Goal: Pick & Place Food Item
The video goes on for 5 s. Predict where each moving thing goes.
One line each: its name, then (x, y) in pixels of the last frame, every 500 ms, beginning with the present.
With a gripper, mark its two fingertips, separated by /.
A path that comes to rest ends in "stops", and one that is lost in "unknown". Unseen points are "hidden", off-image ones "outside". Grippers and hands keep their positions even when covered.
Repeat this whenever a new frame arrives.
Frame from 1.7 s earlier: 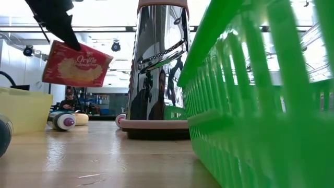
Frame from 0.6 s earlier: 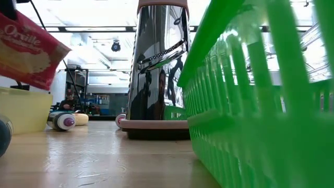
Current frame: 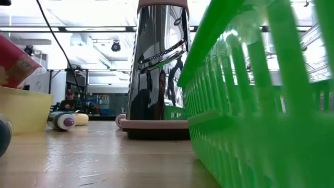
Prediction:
robot's left gripper: outside outside outside outside outside (41, 40)/(18, 33) outside outside (116, 22)/(110, 11) (120, 40)/(116, 32) (125, 42)/(123, 34)
robot's right gripper: outside outside outside outside outside outside outside outside outside/(233, 5) (231, 33)/(230, 36) (236, 47)/(234, 47)

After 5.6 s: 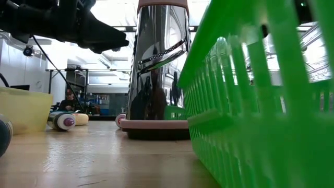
robot's left gripper: (128, 43)/(125, 37) (126, 58)/(121, 56) (127, 66)/(121, 64) (128, 58)/(126, 53) (128, 59)/(128, 54) (128, 60)/(128, 55) (128, 60)/(127, 56) stops
robot's right gripper: (224, 24)/(224, 31) (218, 21)/(222, 31) (202, 45)/(208, 49) (214, 74)/(217, 73) (228, 85)/(226, 84) (223, 86)/(222, 87) (218, 103)/(217, 103) (212, 109)/(210, 109) (217, 116)/(215, 116) (216, 124)/(215, 122) (216, 122)/(216, 122)

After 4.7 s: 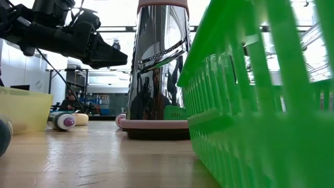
tan bread bun: hidden hidden hidden hidden hidden (300, 1) (297, 8) (296, 39) (297, 81) (299, 89) (300, 98)
robot's right gripper: (217, 123)/(216, 123) (214, 115)/(214, 115) (222, 79)/(222, 79) (231, 32)/(231, 32) outside outside outside outside outside/(262, 17) outside/(228, 8) (243, 47)/(234, 46)

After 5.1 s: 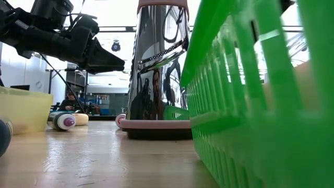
tan toy donut: (77, 119) (77, 119) (77, 119) (77, 119) (77, 119) (77, 119) (77, 119) (76, 119) (78, 119) (87, 98) (100, 60)
robot's left gripper: (124, 68)/(124, 64) (124, 69)/(124, 64) (120, 79)/(118, 74) (106, 78)/(110, 77) (85, 88)/(90, 87) (76, 104)/(81, 107) (70, 115)/(73, 120) (71, 120)/(73, 124) (75, 119)/(76, 119) (88, 96)/(88, 96) (109, 59)/(109, 59)
robot's right gripper: (245, 54)/(237, 52) (246, 70)/(239, 67) (223, 0)/(218, 12) (236, 23)/(229, 31) (235, 27)/(228, 34) (236, 25)/(229, 32) (236, 25)/(229, 32) (236, 25)/(229, 32) (236, 23)/(228, 30) (234, 21)/(227, 28) (233, 20)/(226, 28)

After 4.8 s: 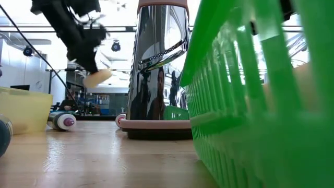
tan toy donut: (97, 78) (105, 33) hidden hidden hidden hidden hidden hidden (277, 18) (278, 36) (279, 58)
tan bread bun: (300, 99) (300, 99) (300, 99) (300, 99) (300, 99) (300, 99) (300, 99) (300, 99) (300, 99) (297, 103) (292, 109)
metal box grater: (161, 64) (161, 64) (161, 64) (161, 64) (161, 64) (161, 64) (161, 64) (161, 64) (161, 64) (154, 67) (146, 71)
robot's left gripper: (100, 77)/(100, 77) (109, 34)/(109, 34) outside outside outside outside outside outside outside outside outside
robot's right gripper: (234, 21)/(227, 28) (233, 20)/(226, 27) (233, 19)/(226, 27) (232, 20)/(225, 27) (231, 19)/(225, 26) (231, 19)/(225, 26) (231, 19)/(225, 26) (231, 18)/(225, 26) (231, 17)/(225, 25) (231, 18)/(225, 27) (245, 42)/(236, 49)

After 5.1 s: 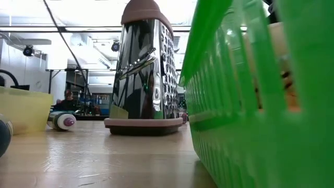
tan bread bun: (291, 110) (291, 110) (291, 110) (291, 110) (291, 110) (291, 110) (291, 110) (291, 110) (298, 112) (314, 119) (331, 125)
green plastic basket: (262, 94) (262, 94) (262, 94) (262, 94) (262, 94) (262, 94) (262, 94) (262, 94) (261, 94) (258, 92) (256, 91)
robot's left gripper: outside outside (97, 20)/(87, 11) (96, 25)/(87, 16) (99, 27)/(92, 18) (99, 28)/(92, 19) (99, 28)/(91, 20) (99, 28)/(92, 19) (100, 28)/(93, 20) stops
robot's right gripper: (245, 43)/(237, 51) (248, 47)/(240, 55) (243, 81)/(238, 84) (249, 94)/(244, 97) (199, 83)/(200, 87) (179, 103)/(182, 105) (178, 106)/(181, 107) (184, 113)/(187, 113) (178, 115)/(180, 117) stops

